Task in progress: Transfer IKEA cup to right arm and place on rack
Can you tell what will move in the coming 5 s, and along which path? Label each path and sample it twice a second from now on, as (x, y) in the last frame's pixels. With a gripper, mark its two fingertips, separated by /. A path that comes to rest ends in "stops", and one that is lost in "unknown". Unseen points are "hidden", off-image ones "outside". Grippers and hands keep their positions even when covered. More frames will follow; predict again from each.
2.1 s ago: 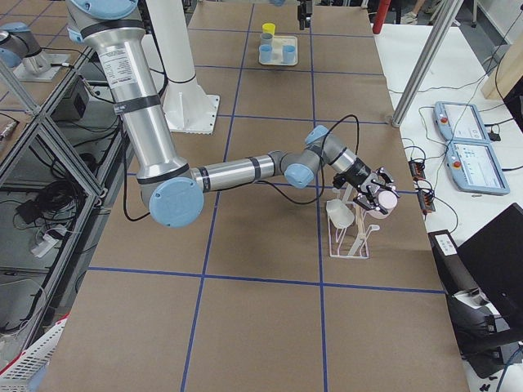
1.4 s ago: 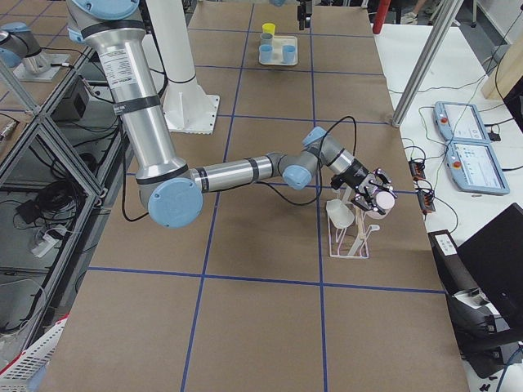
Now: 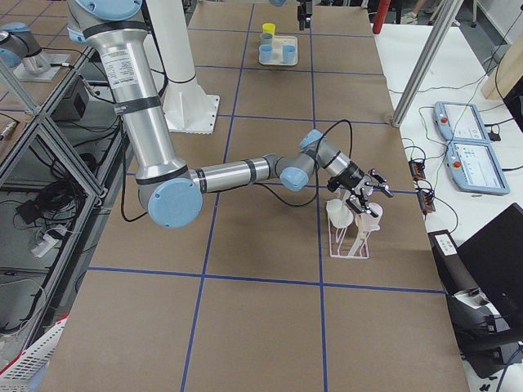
robot's left gripper: (302, 30)/(307, 28) (303, 29)/(308, 27) (307, 24)/(310, 22) (309, 15)/(308, 17) (295, 12)/(293, 17) (278, 6)/(276, 14) (272, 7)/(270, 15) (272, 12)/(269, 20) (273, 17)/(270, 24) (271, 23)/(269, 27) (270, 26)/(270, 26)
robot's right gripper: (377, 216)/(390, 198) (379, 203)/(392, 182) (373, 180)/(389, 158) (354, 159)/(376, 145) (336, 136)/(357, 138) (313, 128)/(331, 138) (308, 129)/(325, 139) stops

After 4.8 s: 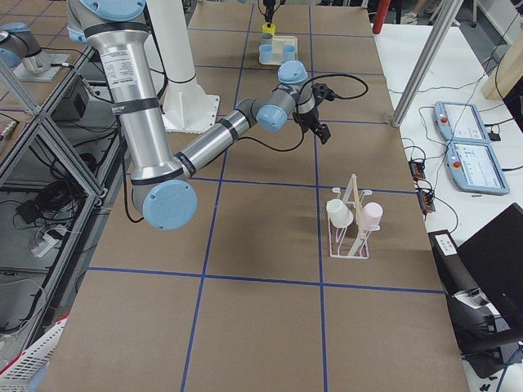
yellow cup: (269, 32) (273, 28) (277, 24) (290, 18) (304, 11) (308, 10) (302, 15) (297, 19) (293, 24) (293, 26) (292, 29)
robot's left gripper: (270, 25)/(269, 27) (270, 27)/(270, 27) (279, 18)/(279, 18) (297, 9)/(297, 9) (307, 5)/(307, 5) (307, 3)/(308, 3) (300, 12)/(300, 11) (293, 16)/(294, 16) (291, 23)/(291, 22) (290, 27)/(290, 27) (289, 28)/(289, 28)
robot's right gripper: (307, 132)/(324, 142) (307, 131)/(324, 141) (308, 128)/(325, 138) (307, 119)/(325, 128) (302, 95)/(320, 102) (298, 75)/(316, 80) (294, 58)/(312, 60) (288, 52)/(306, 54) (284, 46)/(302, 48) stops

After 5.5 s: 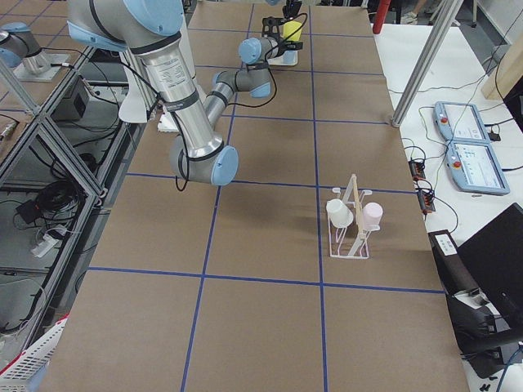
yellow cup: (292, 31) (292, 33) (292, 34) (296, 39) (302, 45) (315, 68) (326, 98) (333, 131) (335, 152) (334, 167) (334, 177)
robot's left gripper: (289, 29)/(290, 29) (289, 30)/(290, 30) (289, 30)/(290, 30) (286, 29)/(294, 25) (291, 27)/(298, 23) (296, 27)/(301, 25) (300, 28)/(305, 27) stops
robot's right gripper: (284, 43)/(301, 44) (284, 43)/(300, 43) (287, 46)/(300, 46) (288, 48)/(300, 48) (295, 58)/(307, 58) (309, 81)/(321, 79) (322, 114)/(336, 106) (332, 148)/(347, 136) (343, 164)/(355, 151) (341, 176)/(352, 164) (337, 183)/(347, 172)

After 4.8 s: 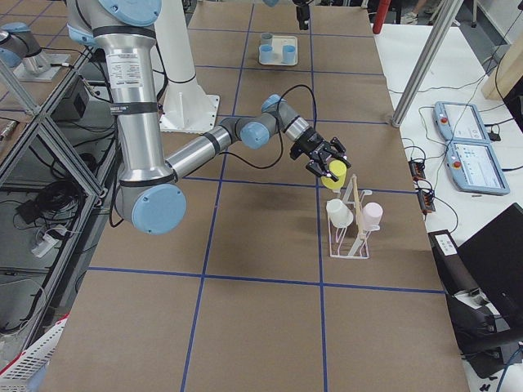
yellow cup: (334, 175) (334, 178) (334, 182) (334, 186) (336, 189) (337, 193) stops
robot's left gripper: (303, 30)/(306, 30) (303, 30)/(306, 30) (303, 30)/(307, 30) (302, 32)/(306, 32) (302, 32)/(306, 32) (302, 32)/(306, 32) (302, 32)/(306, 32) (302, 26)/(304, 28) (298, 17)/(296, 21) (285, 19)/(283, 26) (276, 25)/(273, 31)
robot's right gripper: (338, 181)/(349, 169) (337, 185)/(347, 173) (337, 188)/(348, 176) (337, 189)/(348, 178) (336, 191)/(348, 178) (336, 189)/(349, 175) (340, 170)/(353, 154) (327, 157)/(344, 142) (314, 136)/(333, 130) (307, 106)/(323, 111) (297, 102)/(313, 109)

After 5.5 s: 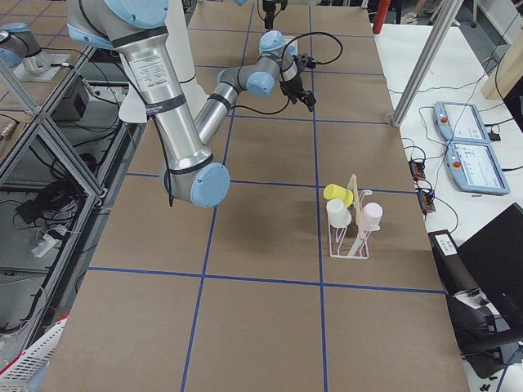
grey cup: hidden hidden hidden (283, 29) (295, 24) (313, 15) (309, 23) (304, 31) (300, 37) stops
robot's left gripper: (272, 28)/(269, 34) (269, 34)/(268, 34) (269, 34)/(269, 34) (278, 24)/(278, 24) (297, 12)/(297, 12) (310, 7)/(311, 7) (308, 18)/(308, 18) (301, 26)/(301, 26) (297, 29)/(297, 29) stops
robot's right gripper: (296, 103)/(311, 110) (295, 103)/(311, 110) (296, 102)/(311, 109) (295, 100)/(311, 107) (300, 89)/(316, 95) (302, 83)/(317, 90) (296, 71)/(312, 75) (294, 53)/(311, 55) (294, 47)/(311, 47) (291, 44)/(308, 44) (292, 44)/(307, 43)

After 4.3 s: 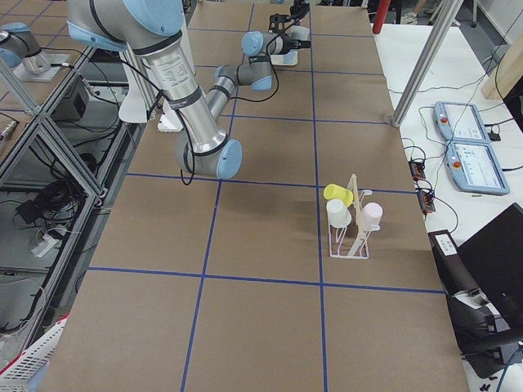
grey cup: (299, 38) (299, 38) (299, 39) (308, 44) (322, 60) (341, 91) (360, 121) (376, 145) (383, 165) (380, 179) (376, 185)
robot's left gripper: (297, 30)/(297, 30) (297, 30)/(297, 30) (297, 30)/(297, 30) (297, 24)/(305, 20) (307, 23)/(313, 20) (308, 25)/(312, 26) stops
robot's right gripper: (292, 44)/(309, 44) (291, 44)/(307, 44) (293, 43)/(306, 43) (297, 45)/(310, 45) (316, 66)/(329, 66) (333, 97)/(349, 94) (355, 130)/(372, 120) (376, 156)/(390, 143) (386, 178)/(398, 166) (381, 191)/(393, 179) (375, 195)/(387, 184)

